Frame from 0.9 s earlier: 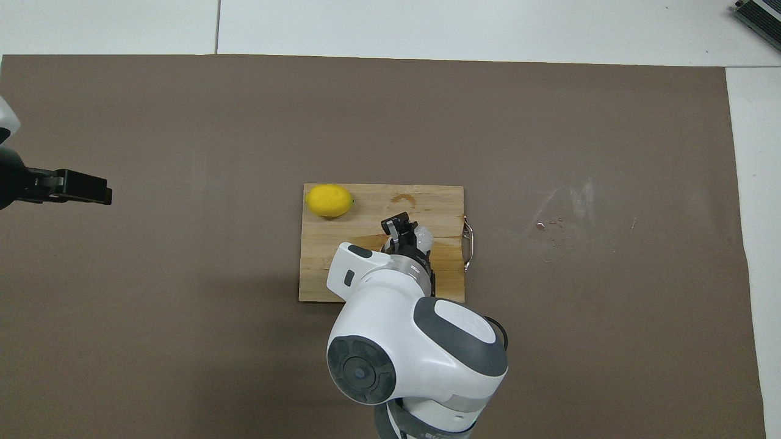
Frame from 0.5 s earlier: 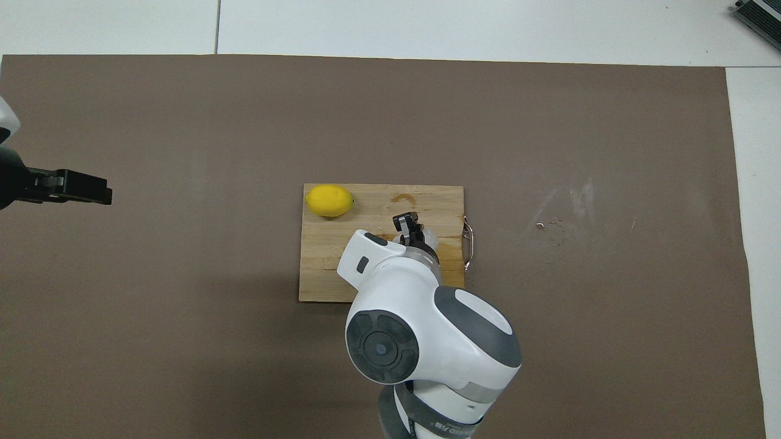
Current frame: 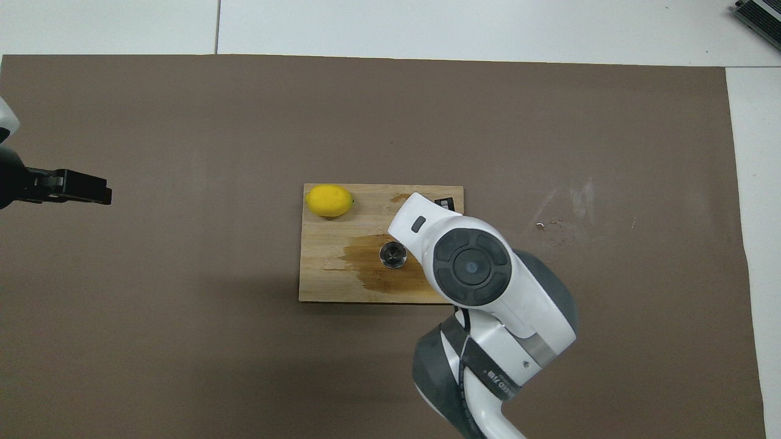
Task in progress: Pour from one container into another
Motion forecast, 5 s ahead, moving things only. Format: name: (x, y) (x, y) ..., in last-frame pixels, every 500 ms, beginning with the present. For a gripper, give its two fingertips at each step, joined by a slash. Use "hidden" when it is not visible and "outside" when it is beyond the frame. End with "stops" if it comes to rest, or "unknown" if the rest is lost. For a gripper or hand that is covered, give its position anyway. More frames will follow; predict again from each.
small translucent plastic cup: hidden (476, 234) (517, 242) (547, 250) (559, 253) stops
robot's right gripper: (444, 225)/(449, 253) (483, 222)/(486, 248) (515, 228)/(518, 253) (544, 240)/(548, 263) (554, 242)/(558, 265) (556, 234)/(564, 275) (584, 227)/(589, 273) (611, 196)/(604, 248) (589, 193)/(554, 240) (612, 172)/(554, 192) (642, 190)/(580, 187)

